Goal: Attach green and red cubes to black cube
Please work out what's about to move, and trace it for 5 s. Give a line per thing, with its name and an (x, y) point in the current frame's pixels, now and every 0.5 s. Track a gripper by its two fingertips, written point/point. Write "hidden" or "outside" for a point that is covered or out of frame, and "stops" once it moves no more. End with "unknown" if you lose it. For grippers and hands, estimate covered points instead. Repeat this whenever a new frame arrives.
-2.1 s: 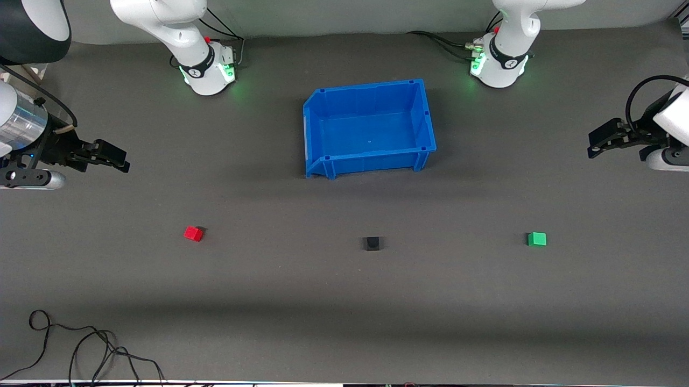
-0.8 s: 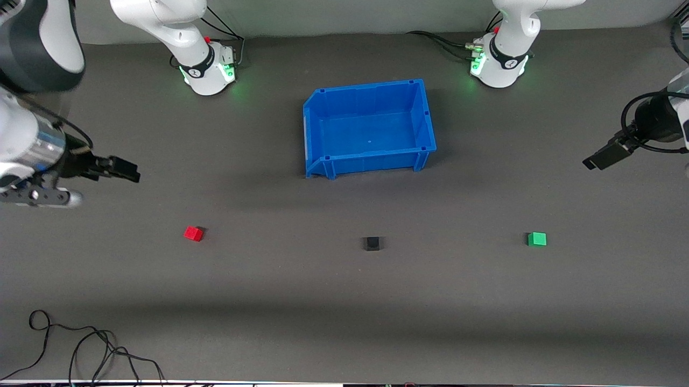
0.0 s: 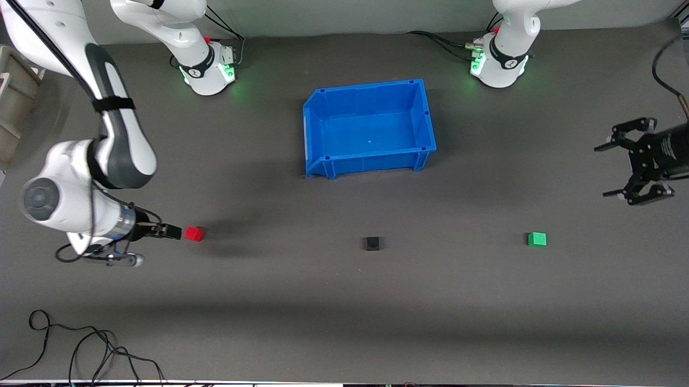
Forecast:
red cube: (194, 233) (195, 233) (196, 233) (195, 233) (195, 233) (194, 232) (194, 232) (195, 232) (196, 235) (225, 239) (273, 243)
green cube: (537, 239) (537, 239) (537, 239) (537, 239) (537, 240) (537, 241) (544, 244) (551, 248) (508, 249) (453, 247) (412, 244)
robot's left gripper: (605, 193)/(597, 151) (590, 218)/(582, 182) (563, 232)/(557, 202) (548, 242)/(545, 215) (547, 255)/(541, 228) (542, 255)/(537, 234) (537, 255)/(534, 243) (554, 256)/(552, 242) (514, 258)/(511, 245) (448, 256)/(446, 243) (410, 252)/(409, 239)
robot's right gripper: (148, 233)/(178, 236) (167, 238)/(194, 241) (174, 238)/(200, 243) (179, 238)/(199, 243) (183, 238)/(199, 242) (185, 238)/(201, 242) (188, 238)/(204, 241) (191, 239)/(202, 241) (191, 241)/(201, 244) (199, 242)/(207, 250) (273, 243)/(276, 254)

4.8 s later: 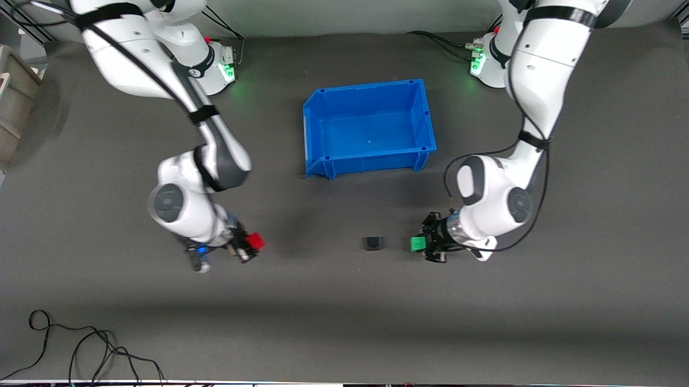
red cube: (254, 242) (301, 244) (329, 239) (351, 231) (357, 233) (356, 238) (355, 239) stops
green cube: (418, 244) (404, 243) (395, 243) (387, 243) (382, 242) (380, 241) (385, 244) (381, 242) (376, 240) stops
robot's left gripper: (419, 252)/(417, 239) (403, 250)/(403, 238) (394, 254)/(393, 242) (386, 252)/(384, 240) (380, 249)/(378, 237) (380, 249)/(378, 238) (387, 254)/(385, 242) (381, 250)/(380, 238) (375, 246)/(374, 235) (382, 257)/(379, 230) (439, 267)/(440, 237)
robot's right gripper: (250, 241)/(255, 252) (297, 243)/(299, 255) (333, 232)/(333, 244) (348, 227)/(348, 239) (354, 228)/(354, 239) (352, 233)/(352, 245) (351, 235)/(350, 246) (349, 236)/(348, 248) (348, 237)/(347, 249) (349, 229)/(350, 255) (317, 231)/(324, 262)

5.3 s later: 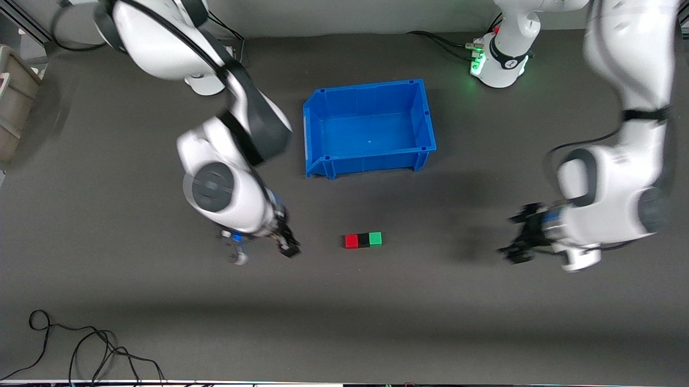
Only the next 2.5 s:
robot's left gripper: (503, 250)/(514, 222) (568, 209)/(594, 190) (590, 180)/(630, 176) (586, 168)/(631, 168) stops
robot's right gripper: (278, 211)/(293, 243) (163, 177)/(191, 204) (90, 170)/(127, 180) (75, 176)/(114, 175) (75, 173)/(116, 171) (70, 168)/(111, 167)

